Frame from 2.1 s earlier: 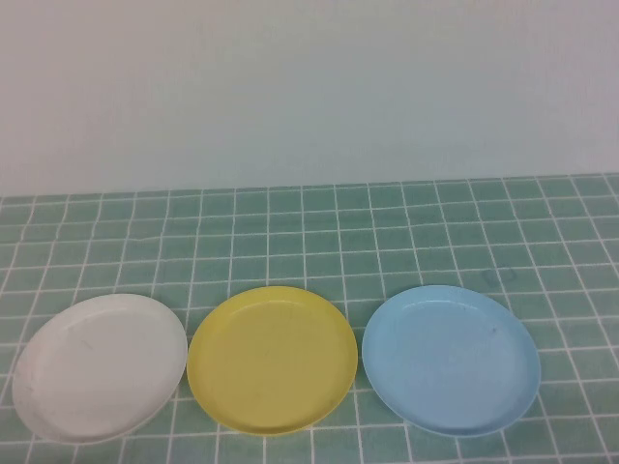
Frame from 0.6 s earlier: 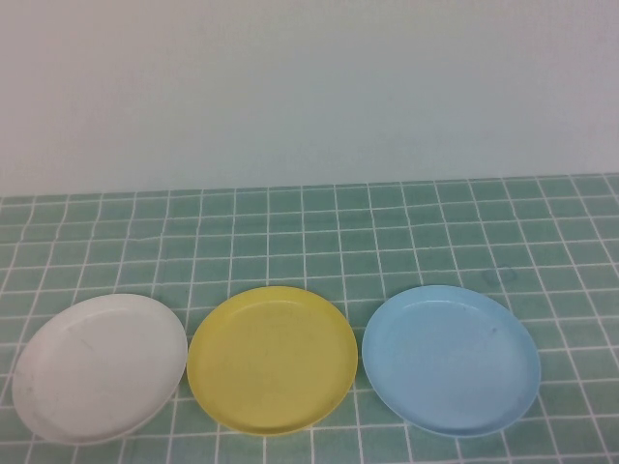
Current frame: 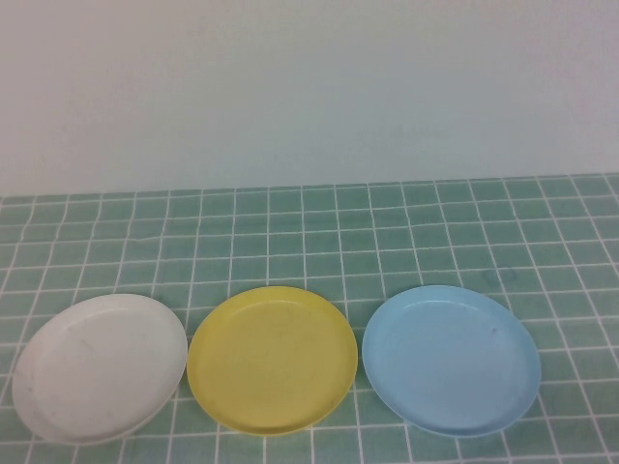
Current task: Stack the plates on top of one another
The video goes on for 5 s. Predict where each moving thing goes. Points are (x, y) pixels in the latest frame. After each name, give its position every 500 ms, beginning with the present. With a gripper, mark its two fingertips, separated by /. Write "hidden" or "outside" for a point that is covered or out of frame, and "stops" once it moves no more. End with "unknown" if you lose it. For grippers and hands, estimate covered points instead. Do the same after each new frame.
white plate: (100, 368) (100, 368) (100, 368) (100, 368) (100, 368) (100, 368) (100, 368) (100, 368) (100, 368) (96, 361) (106, 284)
robot's left gripper: outside outside outside outside outside (17, 350)/(41, 345) outside/(10, 340) outside/(26, 356) (6, 381)/(36, 372) (15, 379)/(19, 378) outside

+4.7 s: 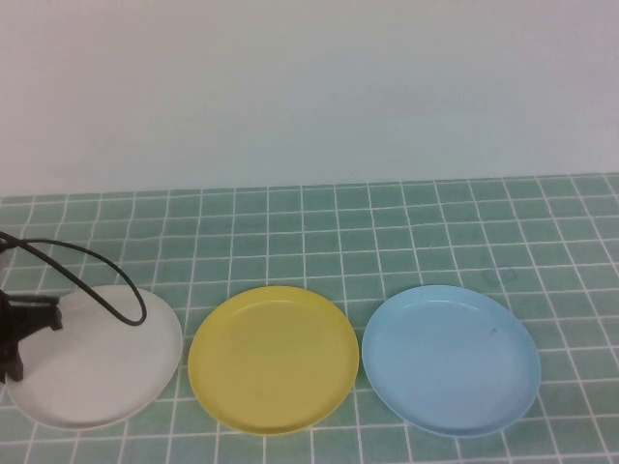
white plate: (94, 357) (114, 235) (173, 277) (232, 319) (276, 356) stops
robot's left gripper: (6, 375)/(9, 374) (17, 238)/(18, 238) (194, 286)/(195, 286) (206, 314)/(206, 314) (201, 330)/(205, 330) (188, 328)/(207, 330) (120, 220)/(121, 220) outside outside outside outside
robot's right gripper: outside outside outside outside outside outside outside (607, 373)/(607, 373) (523, 330)/(545, 324) (522, 367)/(544, 361) (526, 355)/(527, 355)

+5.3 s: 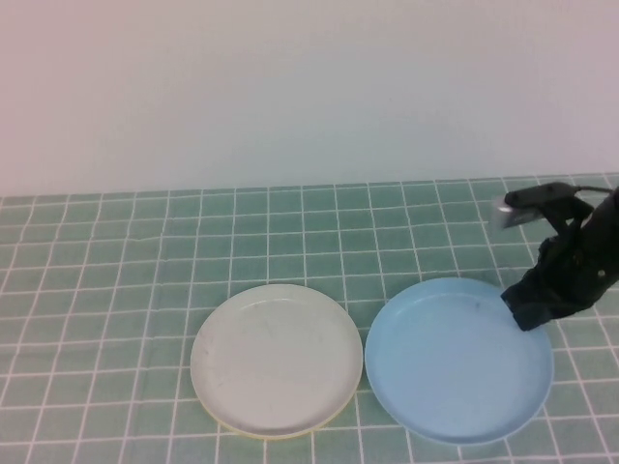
blue plate: (459, 361) (452, 300) (344, 327) (279, 347) (278, 353) (277, 359) stops
robot's right gripper: (523, 325)/(524, 324) (523, 261)/(524, 261) (355, 280)/(355, 280) (340, 292)/(341, 292) (338, 302)/(339, 302) (332, 307)/(344, 300) (330, 236)/(341, 229) (363, 115)/(363, 115) (360, 148)/(360, 147) (416, 88)/(416, 88) outside

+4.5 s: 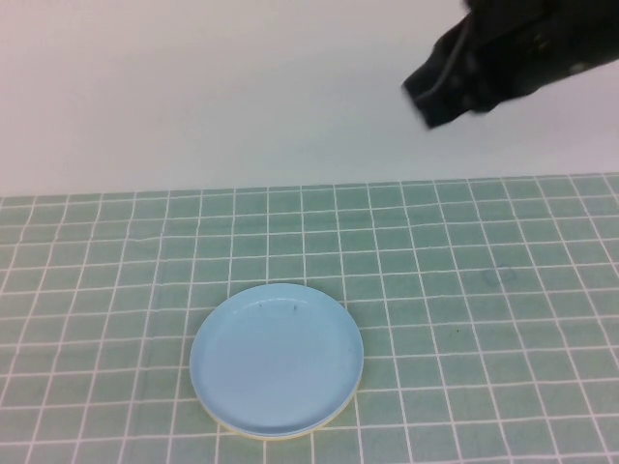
robot's right gripper: (416, 88)/(416, 88) outside outside outside outside outside outside stops

